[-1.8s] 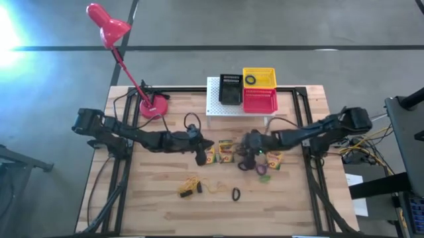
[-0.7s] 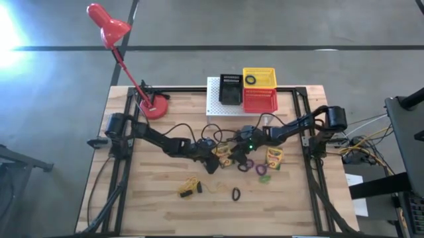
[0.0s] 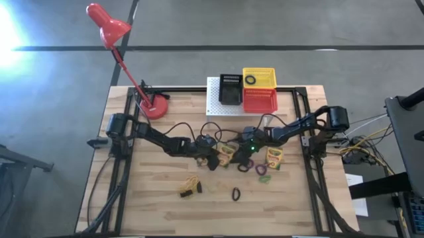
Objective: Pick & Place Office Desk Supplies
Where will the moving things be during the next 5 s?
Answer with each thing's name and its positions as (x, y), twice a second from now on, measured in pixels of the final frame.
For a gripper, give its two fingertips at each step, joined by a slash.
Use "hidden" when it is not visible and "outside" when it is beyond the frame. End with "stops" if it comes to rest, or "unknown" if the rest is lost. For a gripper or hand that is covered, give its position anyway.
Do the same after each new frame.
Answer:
yellow crayon box: (205, 155) (205, 156) (206, 156) (206, 157) (206, 157) (206, 157) (206, 158) (205, 161) (205, 164) stops
robot's left gripper: (220, 153)/(220, 154) (216, 153)/(216, 153) (221, 157)/(221, 157) (222, 158)/(222, 158) (223, 155)/(223, 155) (218, 157)/(218, 157) (220, 156)/(220, 156) (223, 154)/(223, 154) (228, 150)/(228, 151) (221, 166)/(221, 166) (221, 165)/(221, 165)
robot's right gripper: (231, 163)/(233, 158) (230, 158)/(234, 154) (231, 159)/(234, 155) (227, 153)/(230, 148) (233, 157)/(235, 152) (235, 157)/(238, 153) (229, 156)/(232, 152) (227, 152)/(230, 147) (230, 154)/(232, 150) (234, 158)/(235, 155) (229, 165)/(232, 160)

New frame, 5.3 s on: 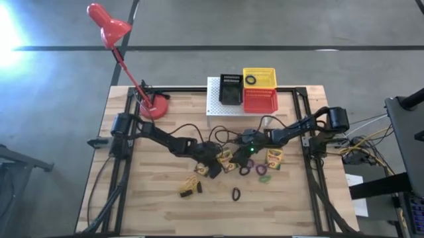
yellow crayon box: (227, 161) (230, 158) (232, 156) (236, 148) (241, 139) (240, 136) (235, 140) (232, 145) (229, 149) stops
robot's left gripper: (221, 162)/(221, 162) (226, 158)/(226, 158) (224, 153)/(224, 153) (229, 149)/(230, 150) (238, 135)/(241, 141) (240, 136)/(241, 139) (231, 144)/(231, 146) (230, 149)/(231, 151) stops
robot's right gripper: (229, 163)/(231, 158) (231, 156)/(232, 153) (236, 151)/(236, 151) (244, 140)/(244, 140) (252, 135)/(253, 135) (247, 137)/(247, 137) (250, 149)/(251, 146) (235, 149)/(235, 148) (228, 147)/(228, 147) stops

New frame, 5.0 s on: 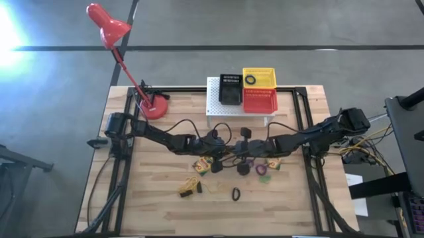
yellow crayon box: (229, 151) (229, 151) (229, 151) (230, 151) (232, 151) (234, 151) (235, 139) (234, 109) (232, 87) (231, 91) (230, 91)
robot's left gripper: (229, 151)/(230, 153) (229, 151)/(230, 153) (230, 151)/(230, 153) (229, 152)/(229, 154) (230, 151)/(230, 153) (233, 151)/(234, 153) (233, 150)/(234, 154) (221, 137)/(223, 144) (218, 137)/(220, 143) stops
robot's right gripper: (228, 150)/(228, 150) (230, 149)/(230, 149) (238, 146)/(238, 146) (235, 148)/(235, 148) (246, 148)/(246, 146) (242, 154)/(242, 148) (236, 154)/(236, 152) (236, 127)/(236, 126) (234, 86)/(234, 85) (230, 88)/(230, 87) (232, 85)/(233, 80)

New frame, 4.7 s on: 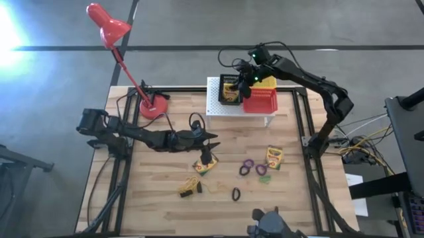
thin yellow rubber band: (214, 188) (214, 188) (214, 188) (214, 188) (214, 188) (214, 188) (213, 188) (215, 180) (215, 167) (215, 158) (220, 151)
robot's left gripper: (218, 136)/(220, 143) (217, 135)/(220, 141) (217, 135)/(220, 141) (217, 133)/(220, 140) (211, 163)/(211, 170) (214, 184)/(213, 191) (210, 185)/(207, 191) (211, 185)/(211, 185) (215, 161)/(215, 161) (216, 150)/(216, 150) (219, 149)/(219, 149)
robot's right gripper: (230, 89)/(231, 87) (234, 86)/(234, 80) (243, 137)/(242, 130) (254, 169)/(253, 163) (237, 172)/(235, 164) (237, 170)/(236, 163) (247, 161)/(246, 156) (248, 157)/(247, 152) (238, 147)/(238, 140) (221, 155)/(221, 146) (220, 152)/(220, 146)

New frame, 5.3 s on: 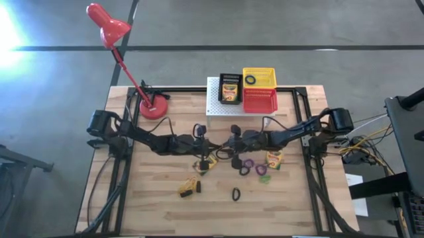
thin yellow rubber band: (222, 149) (228, 146) (252, 101) (252, 99) stops
robot's left gripper: (222, 147)/(222, 147) (217, 142)/(218, 147) (216, 142)/(217, 147) (216, 138)/(217, 143) (216, 138)/(217, 143) (216, 138)/(217, 143) (215, 136)/(217, 142) stops
robot's right gripper: (218, 150)/(218, 148) (228, 145)/(228, 145) (253, 99)/(253, 99) (253, 96)/(253, 96) (261, 96)/(262, 91) (253, 141)/(251, 135) (255, 168)/(253, 162) (251, 170)/(249, 166) (250, 166)/(250, 166) (251, 161)/(251, 161) (250, 166)/(249, 162)

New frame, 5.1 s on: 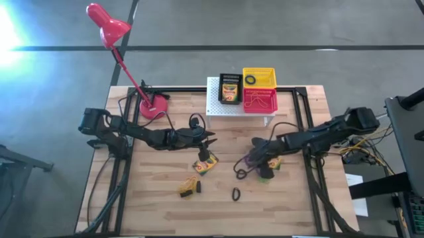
purple hair tie: (249, 161) (248, 154) (247, 146) (256, 81) stops
purple hair tie: (261, 169) (261, 169) (261, 169) (261, 169) (261, 169) (261, 169) (261, 169) (261, 169) (261, 142) (261, 115) (262, 89)
robot's right gripper: (250, 167)/(249, 162) (249, 164)/(248, 162) (245, 149)/(245, 148) (251, 85)/(252, 84) (256, 80)/(259, 76) (258, 131)/(257, 125) (269, 181)/(267, 175) (261, 170)/(260, 164) (259, 169)/(259, 165) (254, 154)/(254, 153) (261, 85)/(261, 85)

